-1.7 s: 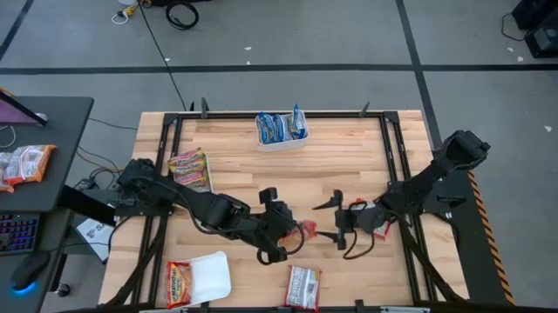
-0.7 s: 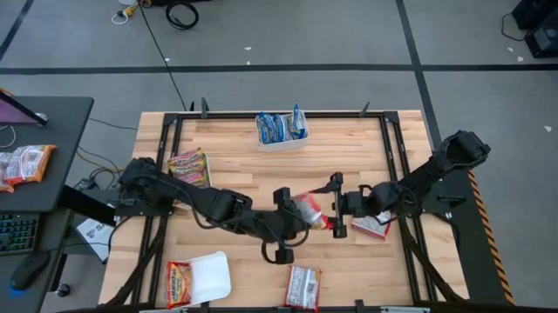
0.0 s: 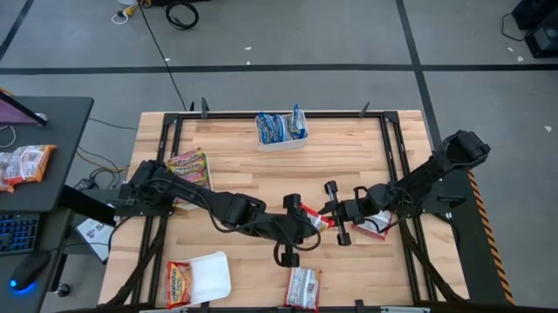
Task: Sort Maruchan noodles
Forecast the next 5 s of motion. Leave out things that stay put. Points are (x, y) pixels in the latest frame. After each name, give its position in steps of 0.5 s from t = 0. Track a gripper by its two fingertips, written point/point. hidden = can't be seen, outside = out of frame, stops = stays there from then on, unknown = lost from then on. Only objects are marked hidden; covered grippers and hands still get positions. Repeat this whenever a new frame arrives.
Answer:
orange Maruchan noodle packet: (312, 220) (312, 224) (314, 231) (325, 234) (333, 239) (335, 238) (335, 238) (333, 237) (326, 238) (291, 256) (244, 287)
robot's left gripper: (317, 225)/(317, 226) (312, 223)/(312, 227) (313, 231)/(313, 236) (315, 238)/(315, 245) (308, 216)/(309, 224) (321, 224)/(325, 234) (320, 224)/(331, 232) (327, 228)/(336, 238) (322, 228)/(327, 233) (290, 236)/(293, 239) (244, 273)/(249, 275)
robot's right gripper: (309, 222)/(309, 221) (309, 222)/(309, 222) (313, 230)/(313, 230) (330, 242)/(330, 242) (344, 248)/(343, 248) (342, 242)/(342, 242) (342, 241)/(342, 241) (339, 238)/(339, 237) (339, 244)/(338, 241) (347, 251)/(346, 248) (347, 252)/(346, 249)

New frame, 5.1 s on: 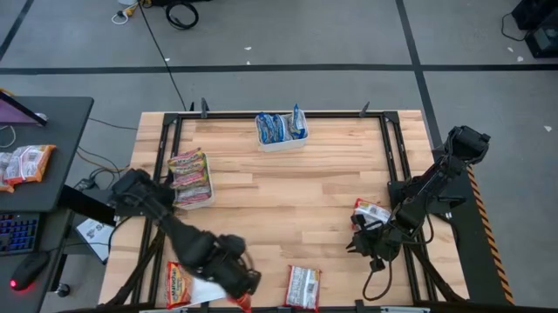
orange Maruchan noodle packet: (237, 293) hidden hidden (184, 291) (178, 288) (173, 284) stops
orange Maruchan noodle packet: (303, 288) (303, 288) (303, 288) (303, 288) (303, 288) (303, 288) (303, 288) (303, 288) (303, 288) (299, 285) (264, 251)
orange Maruchan noodle packet: (179, 284) (179, 284) (179, 284) (169, 287) (163, 287) (157, 286) stops
white plastic tray: (200, 279) (200, 279) (200, 279) (192, 283) (187, 283) (182, 283) stops
robot's left gripper: (237, 277)/(242, 279) (199, 266)/(205, 268) (192, 276)/(196, 277) (184, 290)/(187, 292) (179, 286)/(182, 288) (163, 277)/(172, 283) (143, 280)/(154, 287) (205, 265)/(214, 272) (295, 259)/(297, 273) (292, 274)/(292, 289) (279, 259)/(283, 271)
robot's right gripper: (347, 252)/(346, 249) (349, 254)/(348, 251) (353, 259)/(352, 256) (357, 262)/(356, 260) (358, 263)/(358, 262) (358, 263)/(355, 258) (358, 264)/(356, 259) (356, 267)/(353, 261) (341, 289)/(337, 284) (317, 301)/(315, 295) (291, 248)/(292, 242)

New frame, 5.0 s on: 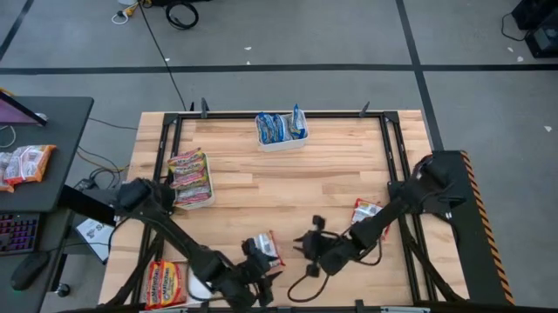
orange Maruchan noodle packet: (264, 251) (264, 251) (264, 251) (263, 251) (258, 243) (253, 234) (248, 226) (208, 271) (191, 288) (188, 285) (184, 283)
robot's left gripper: (279, 259)/(283, 271) (253, 235)/(252, 251) (256, 251)/(246, 259) (257, 256)/(248, 264) (263, 250)/(262, 251) (260, 230)/(260, 230) (249, 218)/(249, 218) (209, 275)/(209, 275) (195, 279)/(195, 279) (191, 287)/(191, 287) (169, 270)/(169, 270)
robot's right gripper: (291, 248)/(292, 242) (328, 218)/(329, 210) (326, 203)/(326, 193) (332, 194)/(331, 182) (327, 187)/(327, 176) (338, 194)/(338, 185) (361, 203)/(357, 194) (386, 198)/(380, 189) (393, 202)/(387, 193) (391, 215)/(385, 206) (399, 227)/(392, 219)

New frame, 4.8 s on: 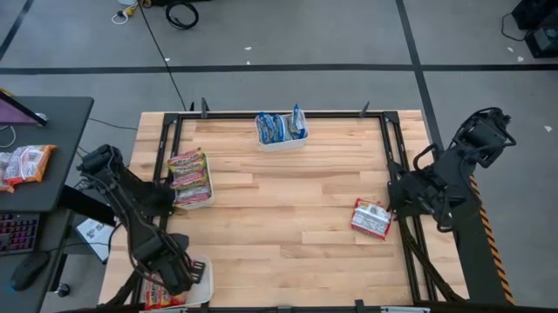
orange Maruchan noodle packet: (371, 219) (371, 219) (371, 219) (371, 219) (371, 219) (371, 219) (364, 218) (334, 216) (327, 217) stops
robot's left gripper: (178, 278)/(178, 278) (175, 276)/(175, 277) (165, 294)/(166, 294) (166, 283)/(166, 283) (165, 287)/(171, 289) (140, 285)/(148, 289) (199, 188)/(203, 192) (226, 184)/(233, 192) (290, 200)/(293, 217) (320, 215)/(316, 230) (317, 214)/(312, 226)
robot's right gripper: (394, 222)/(387, 213) (404, 231)/(396, 223) (404, 230)/(396, 222) (402, 229)/(394, 220) (391, 219)/(385, 210) (367, 215)/(365, 207) (382, 226)/(379, 219) (328, 232)/(327, 225) (336, 218)/(335, 210) (364, 191)/(366, 184) (368, 188)/(371, 182)

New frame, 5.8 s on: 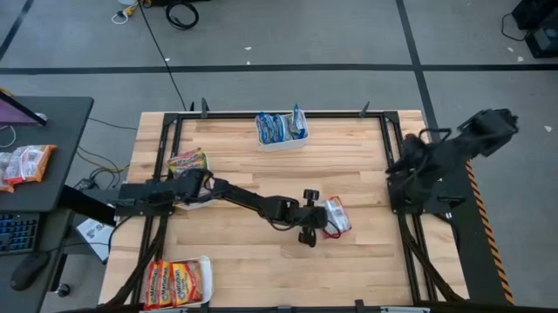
orange Maruchan noodle packet: (332, 217) (315, 210) (293, 222) (271, 234) (270, 240) (284, 240) (295, 240) (296, 234) (299, 231) (289, 234) (260, 246)
robot's left gripper: (319, 217)/(319, 217) (314, 201)/(314, 201) (297, 216)/(297, 216) (262, 241)/(262, 241) (273, 220)/(273, 220) (287, 236)/(287, 237) (298, 241)/(295, 255) (291, 239)/(287, 253) (295, 236)/(295, 241) (289, 225)/(289, 226) (259, 240)/(259, 240)
robot's right gripper: (385, 183)/(384, 176) (392, 177)/(390, 170) (393, 184)/(391, 176) (395, 189)/(391, 181) (392, 193)/(389, 186) (385, 186)/(383, 178) (380, 191)/(379, 183) (379, 192)/(377, 184) (377, 194)/(375, 186) (372, 203)/(369, 195) (372, 220)/(368, 212)

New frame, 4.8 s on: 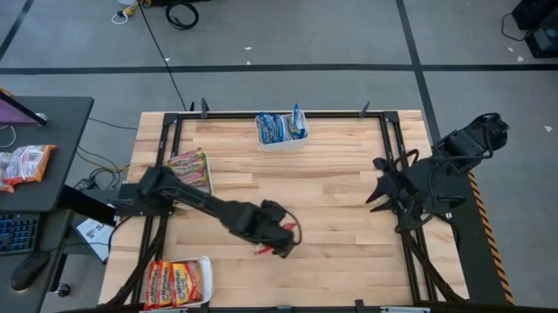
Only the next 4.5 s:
orange Maruchan noodle packet: (168, 283) hidden hidden (168, 283) (170, 280) (170, 280) (179, 274) (175, 280) (166, 283) (164, 283)
orange Maruchan noodle packet: (186, 283) hidden hidden (186, 283) (185, 277) (185, 277) (193, 273) (189, 279) (181, 283) (179, 283)
orange Maruchan noodle packet: (276, 238) (237, 258) (198, 277) (202, 283) (208, 279) (201, 272) (208, 269) (206, 276) (198, 279) (195, 280)
orange Maruchan noodle packet: (154, 285) (154, 285) (154, 285) (154, 285) (158, 283) (159, 283) (168, 275) (162, 279) (153, 282) (150, 282)
white plastic tray: (181, 283) (181, 283) (181, 283) (181, 283) (183, 277) (183, 276) (191, 272) (187, 278) (180, 282) (178, 283)
robot's left gripper: (276, 232)/(276, 232) (226, 259)/(226, 259) (192, 284)/(192, 284) (195, 276)/(195, 276) (205, 266)/(205, 266) (177, 266)/(177, 266) (194, 260)/(194, 260) (195, 276)/(196, 276) (182, 277)/(185, 278) (211, 253)/(222, 259)
robot's right gripper: (370, 211)/(366, 203) (373, 223)/(368, 216) (370, 224)/(365, 216) (368, 223)/(363, 215) (370, 224)/(365, 216) (370, 224)/(365, 216) (371, 226)/(366, 218) (371, 226)/(366, 218) (370, 226)/(366, 218) (362, 220)/(357, 212)

